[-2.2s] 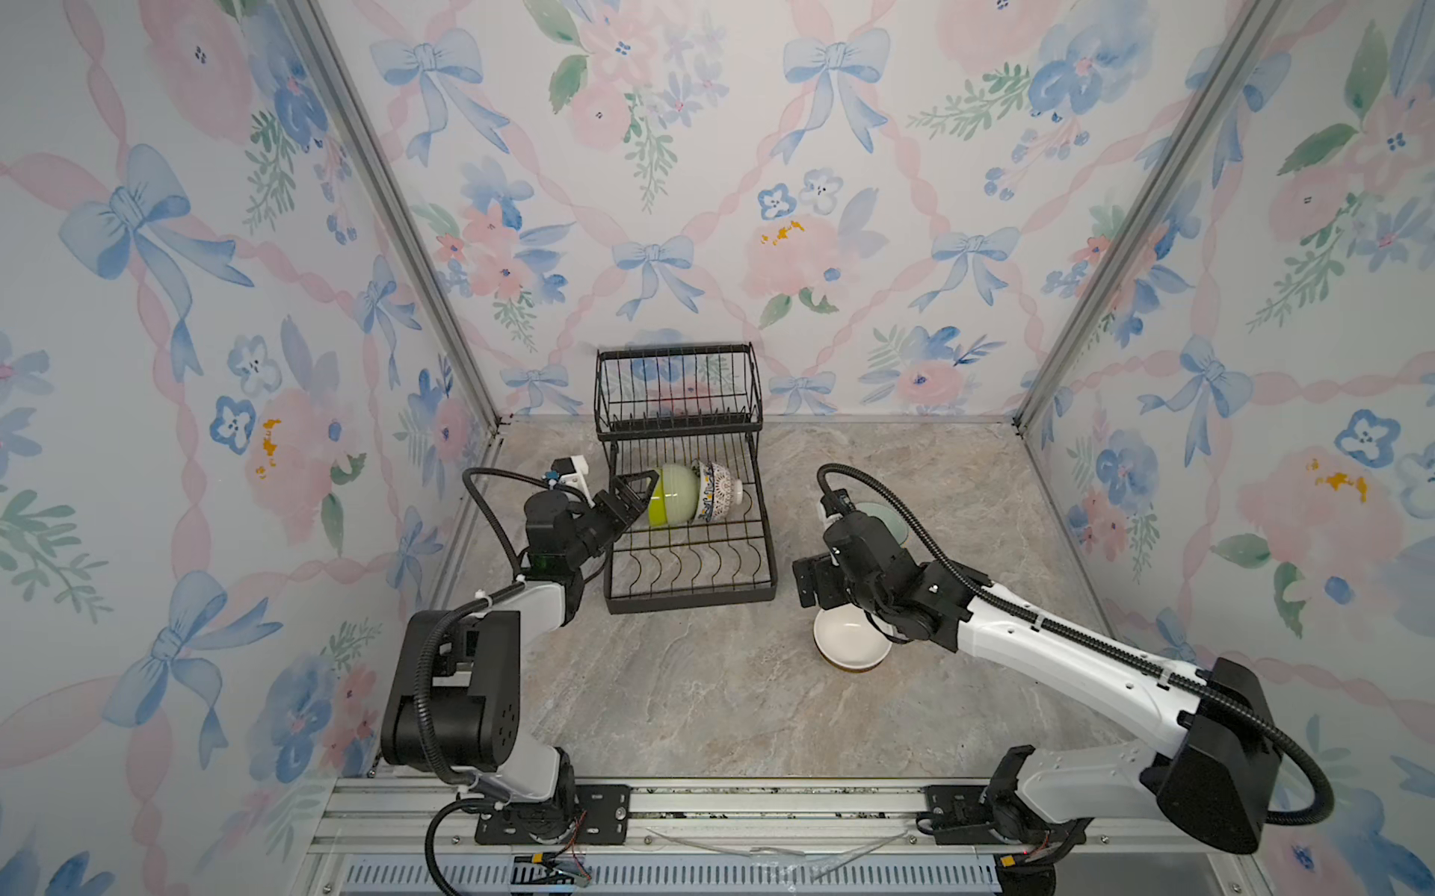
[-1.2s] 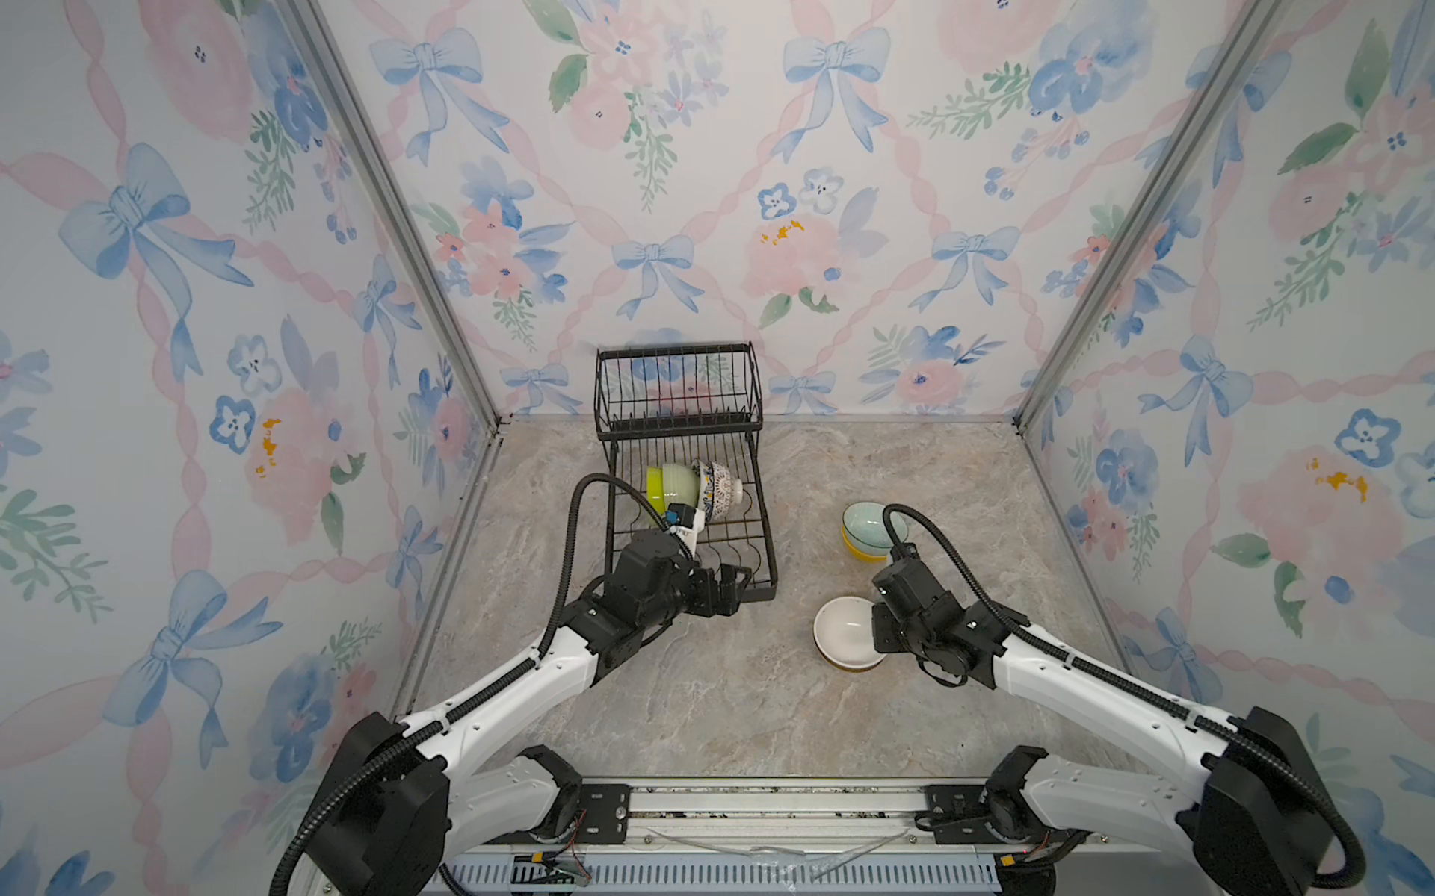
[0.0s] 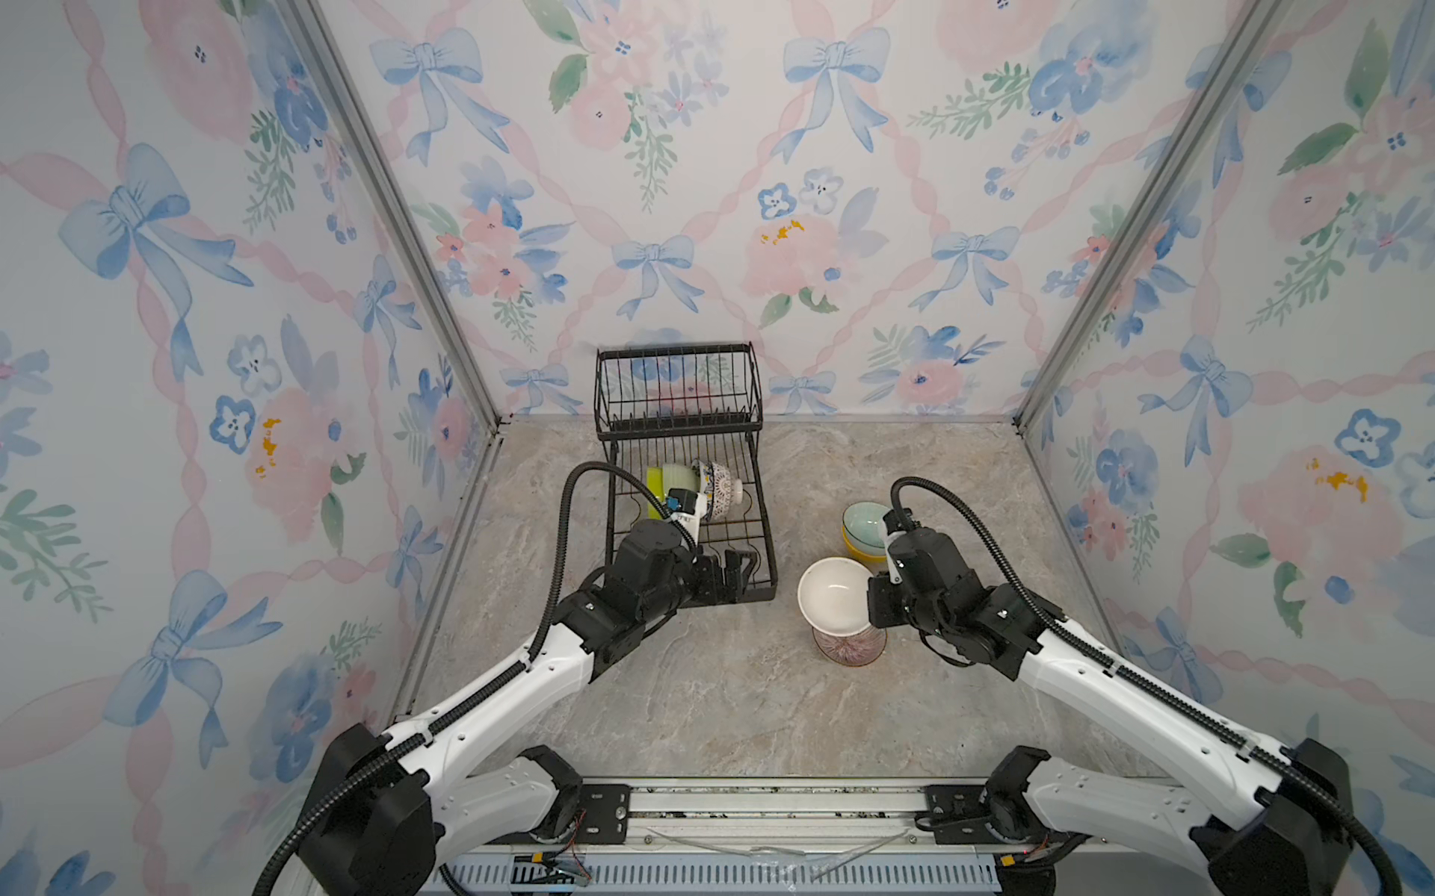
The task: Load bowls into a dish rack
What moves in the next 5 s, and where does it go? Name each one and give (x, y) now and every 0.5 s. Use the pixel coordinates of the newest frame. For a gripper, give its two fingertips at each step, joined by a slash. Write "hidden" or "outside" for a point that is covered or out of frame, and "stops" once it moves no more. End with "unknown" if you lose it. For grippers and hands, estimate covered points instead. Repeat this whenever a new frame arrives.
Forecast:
orange bowl with white inside: (836, 598) (747, 641) (704, 647) (699, 649) (697, 650) (697, 650) hidden (697, 650) (697, 650) (699, 643) (708, 612)
robot's left gripper: (703, 550)/(755, 557) (668, 538)/(721, 539) (644, 563)/(696, 561) (639, 573)/(691, 570) (644, 578)/(695, 576) (688, 597)/(738, 605) (714, 633)/(753, 645) (720, 655)/(744, 664) (727, 652)/(739, 656) (723, 653)/(730, 655) (737, 646)/(741, 648)
robot's right gripper: (870, 584)/(874, 584) (772, 618)/(775, 617) (727, 627)/(730, 625) (715, 628)/(727, 622) (705, 606)/(744, 584) (759, 629)/(805, 600) (792, 655)/(837, 627) (802, 655)/(849, 633) stops

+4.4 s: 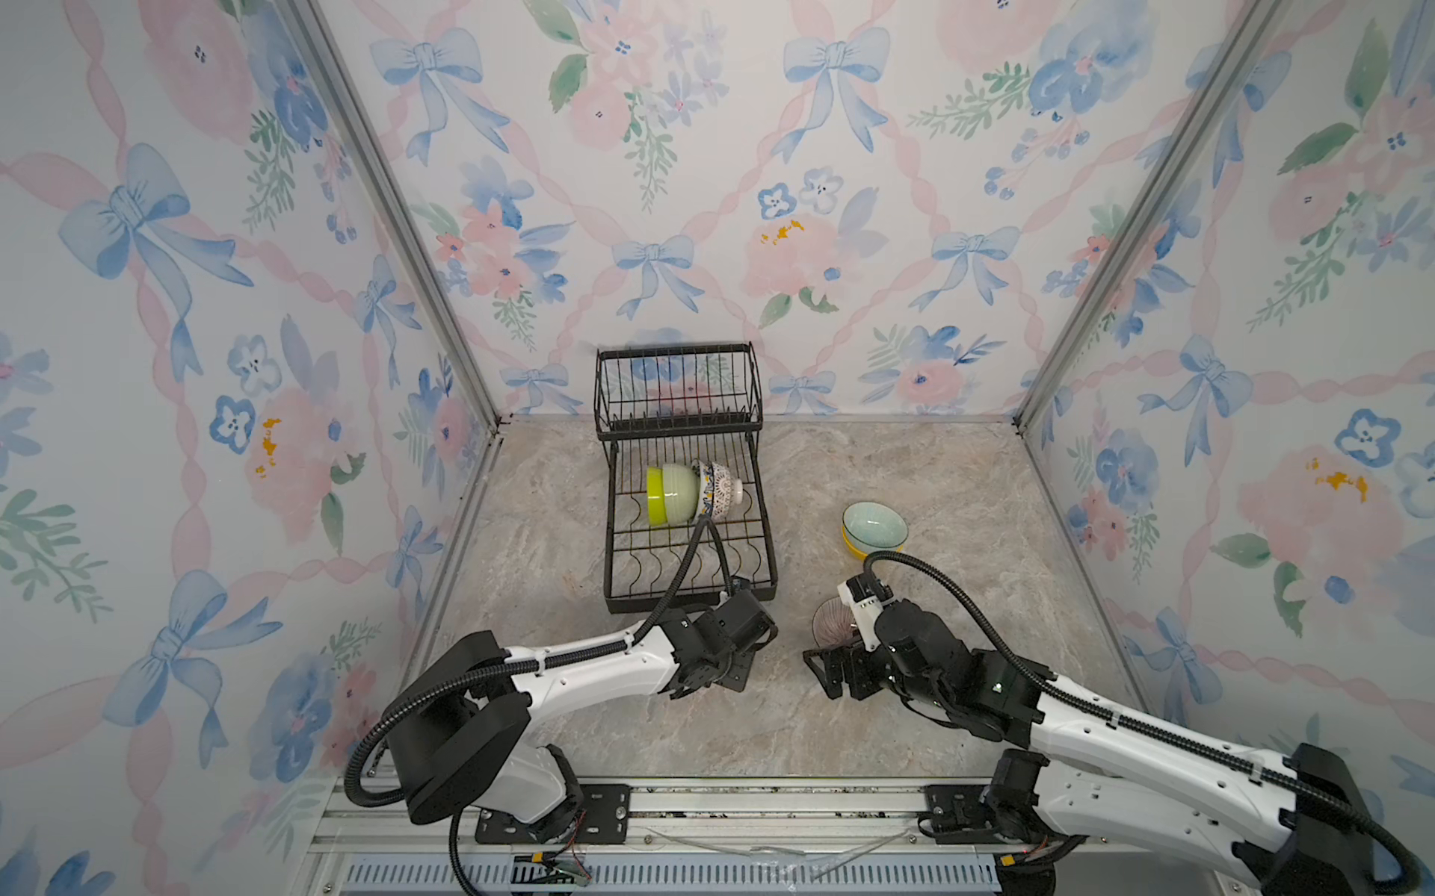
orange bowl with white inside: (697, 650) (706, 618) (715, 587) (724, 556) (739, 544) (746, 545) (743, 549) (733, 549) stops
robot's left gripper: (723, 656)/(732, 659) (729, 649)/(734, 650) (758, 599)/(762, 601) (737, 552)/(740, 552) (745, 533)/(747, 533) (749, 535)/(751, 535) (746, 540)/(747, 539) (736, 538)/(737, 537) (727, 537)/(737, 529) (690, 536)/(724, 522) (687, 553)/(736, 553)
robot's right gripper: (805, 655)/(853, 635) (804, 654)/(851, 634) (785, 621)/(834, 601) (767, 593)/(817, 573) (763, 591)/(813, 572) (768, 584)/(818, 567) (770, 583)/(820, 567) (770, 582)/(820, 566) (775, 579)/(825, 565) (810, 586)/(864, 576) (860, 611)/(911, 609)

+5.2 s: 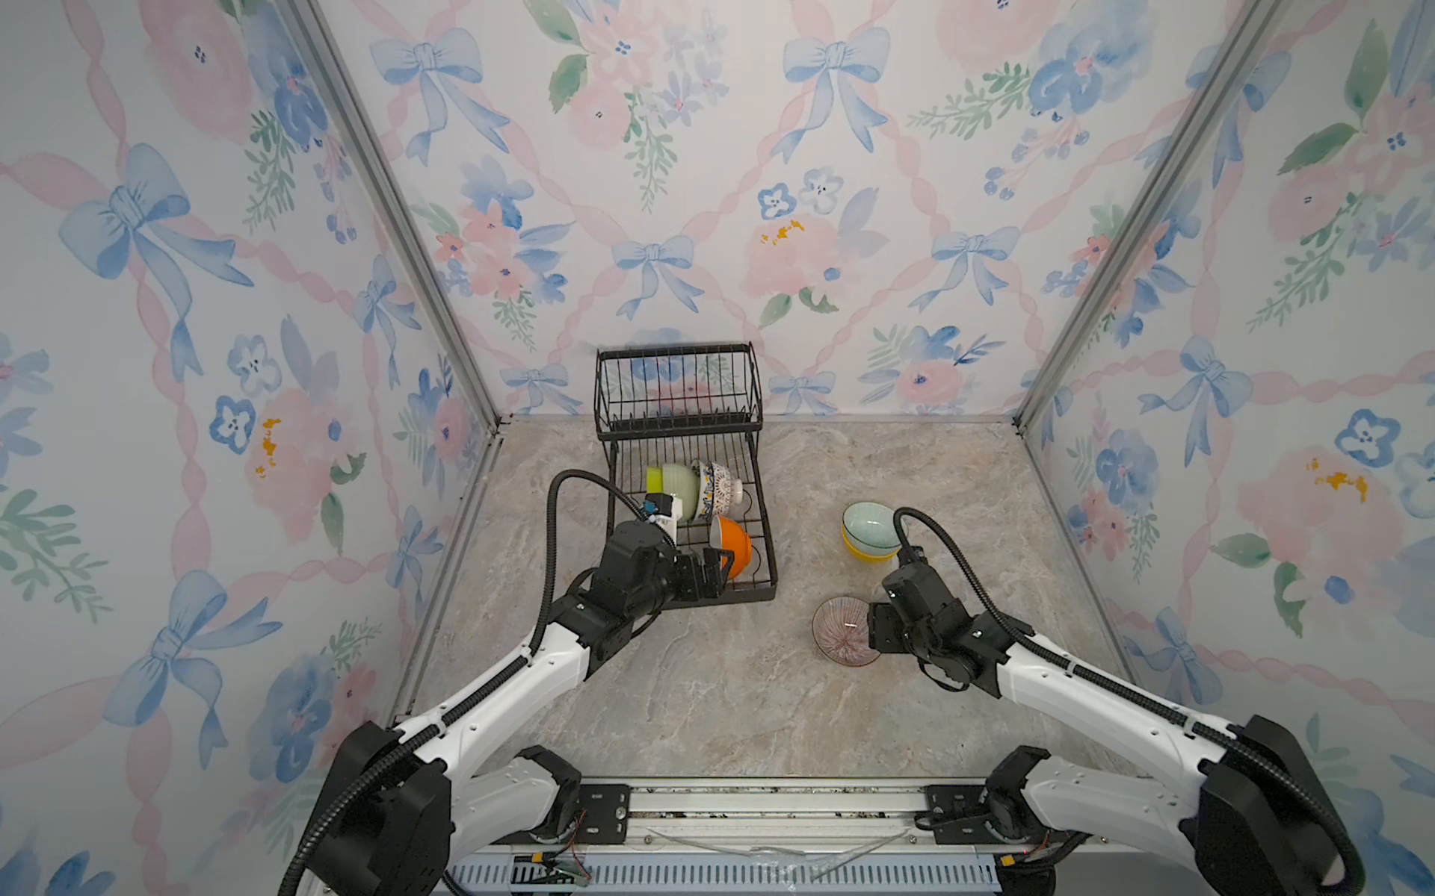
pink striped bowl: (850, 632) (848, 629) (834, 625) (771, 647) (726, 643) (728, 644) (729, 645) hidden hidden (729, 645) (729, 641)
robot's left gripper: (682, 555)/(732, 556) (676, 556)/(727, 557) (671, 559)/(722, 560) (661, 562)/(713, 563) (651, 567)/(705, 568) (662, 583)/(716, 588) (709, 608)/(760, 625) (743, 633)/(780, 650) (751, 646)/(775, 657) (751, 650)/(765, 657) (754, 647)/(759, 649)
robot's right gripper: (869, 618)/(908, 618) (869, 622)/(885, 622) (862, 623)/(866, 623) (797, 636)/(801, 635) (747, 634)/(759, 630) (736, 617)/(778, 601) (792, 635)/(838, 613) (809, 664)/(852, 644) stops

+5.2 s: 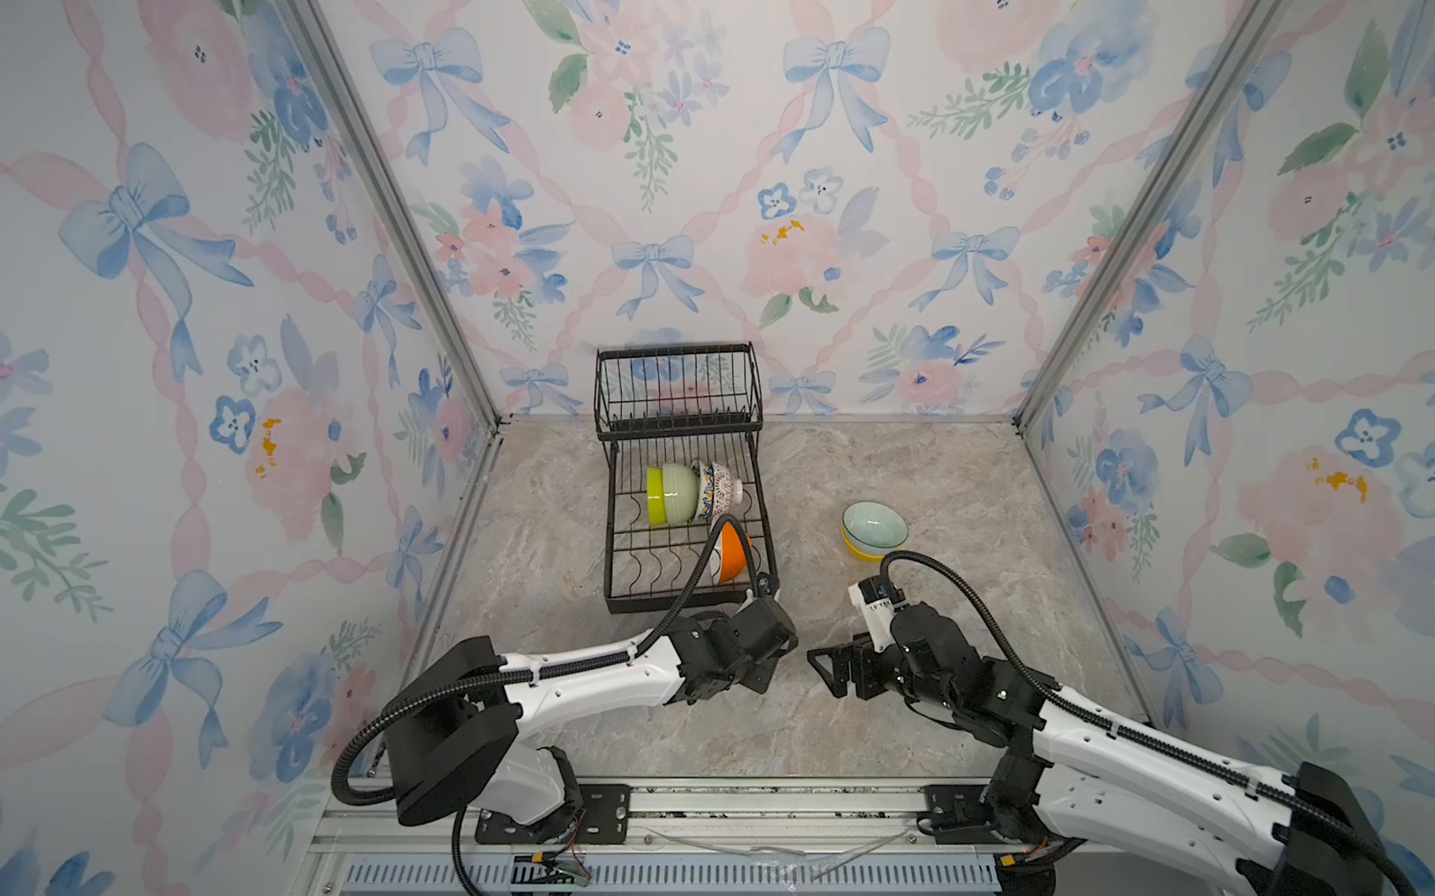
pink striped bowl: (729, 638) (715, 598) (686, 573) (684, 548) (687, 545) (694, 549) stops
robot's left gripper: (755, 647)/(759, 649) (732, 610)/(736, 610) (690, 572)/(692, 572) (684, 539)/(686, 538) (690, 533)/(691, 533) (698, 542)/(699, 541) (712, 542)/(713, 541) (712, 547)/(712, 546) (703, 550)/(706, 547) (684, 541)/(705, 528) (676, 540)/(718, 537)
robot's right gripper: (809, 655)/(853, 640) (790, 631)/(834, 615) (769, 613)/(813, 594) (755, 606)/(800, 589) (747, 601)/(792, 585) (747, 601)/(793, 585) (750, 601)/(796, 586) (751, 599)/(798, 585) (756, 595)/(803, 582) (785, 580)/(837, 570) (835, 540)/(890, 538)

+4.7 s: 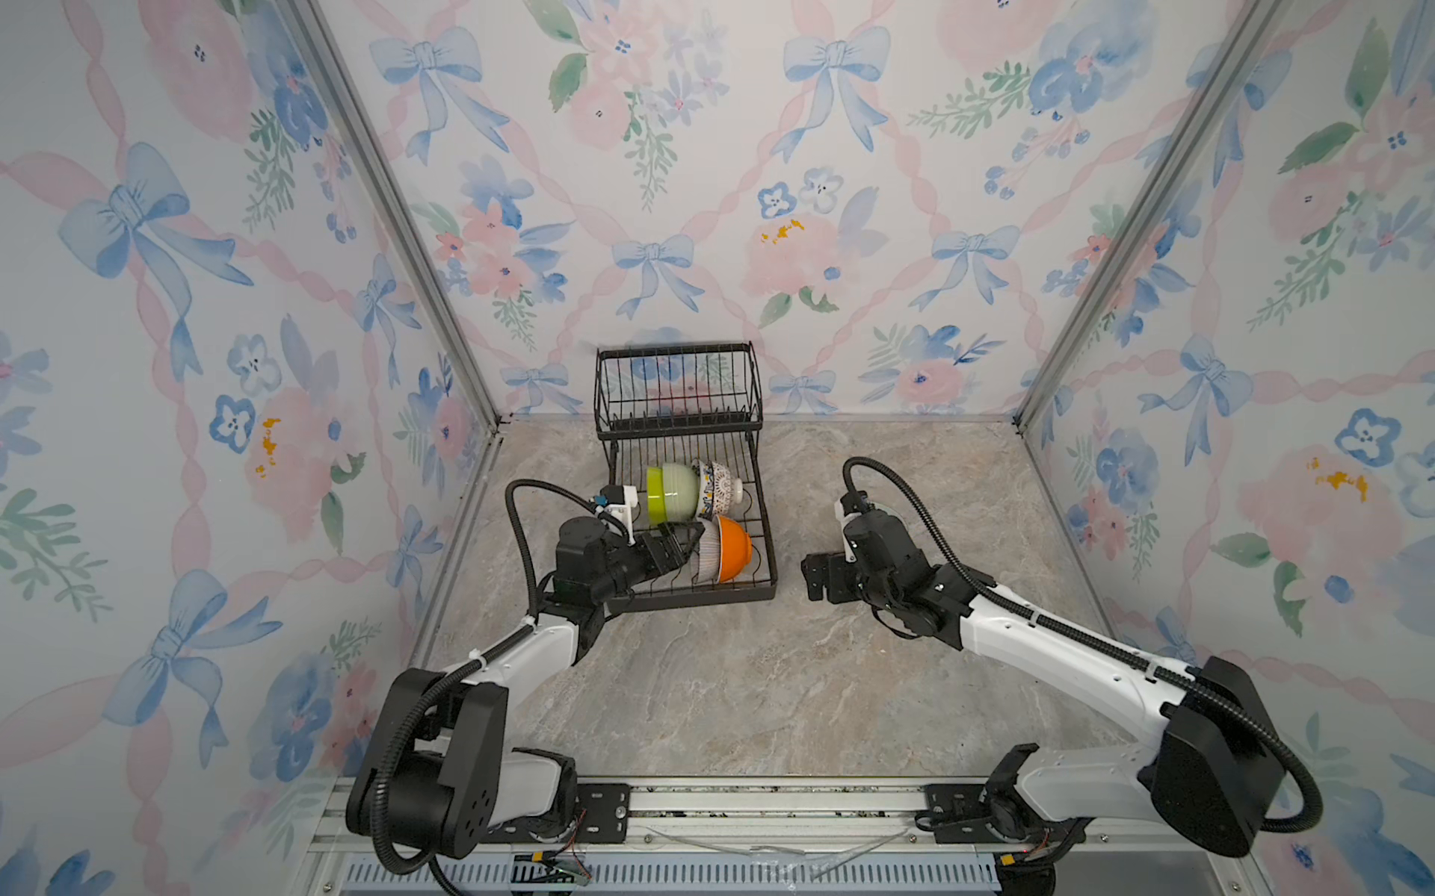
pale mint bowl: hidden hidden (874, 529) (874, 529) (869, 529) (862, 531) (852, 539) (826, 563) (800, 587) (764, 638) (738, 656)
robot's left gripper: (672, 542)/(703, 529) (685, 549)/(732, 552) (717, 572)/(767, 586) (724, 574)/(775, 589) (725, 574)/(776, 589) (727, 569)/(779, 583) (730, 563)/(781, 577) (722, 555)/(775, 566) (678, 552)/(731, 554) (648, 567)/(702, 564) (641, 573)/(695, 570)
robot's right gripper: (803, 566)/(857, 558) (859, 530)/(916, 533) (879, 532)/(919, 541) (878, 528)/(907, 537) (889, 532)/(901, 535) (893, 532)/(895, 533) (894, 527)/(896, 528) (877, 517)/(879, 518) (828, 572)/(830, 572) (781, 633)/(783, 632) (758, 634)/(760, 633)

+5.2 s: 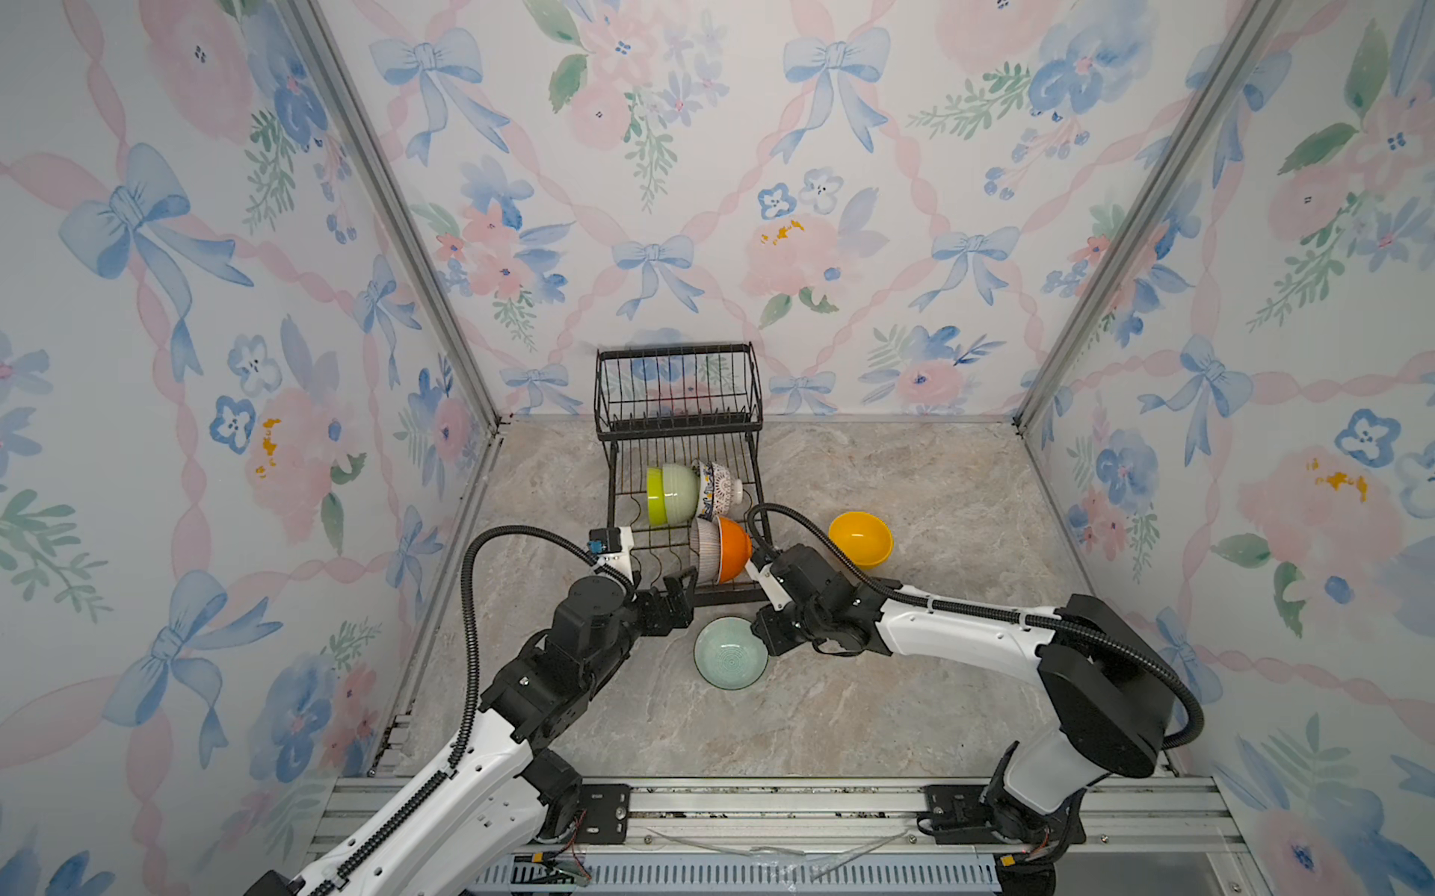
pale mint bowl: (731, 654) (731, 654) (731, 654) (731, 654) hidden hidden (731, 654) hidden hidden (706, 596) (665, 573)
robot's left gripper: (641, 574)/(695, 571) (650, 578)/(703, 577) (679, 590)/(734, 599) (714, 624)/(768, 644) (737, 644)/(776, 662) (756, 653)/(783, 667) (754, 661)/(771, 670) (762, 650)/(768, 653) (765, 650)/(769, 652) (730, 608)/(734, 609) (677, 568)/(680, 568)
robot's right gripper: (751, 631)/(757, 628) (736, 620)/(761, 608) (750, 614)/(794, 589) (793, 633)/(838, 608) (808, 653)/(853, 632) (814, 657)/(860, 640) (816, 658)/(862, 643) (814, 657)/(860, 643) (809, 654)/(855, 640) (799, 640)/(844, 626) (784, 624)/(830, 608)

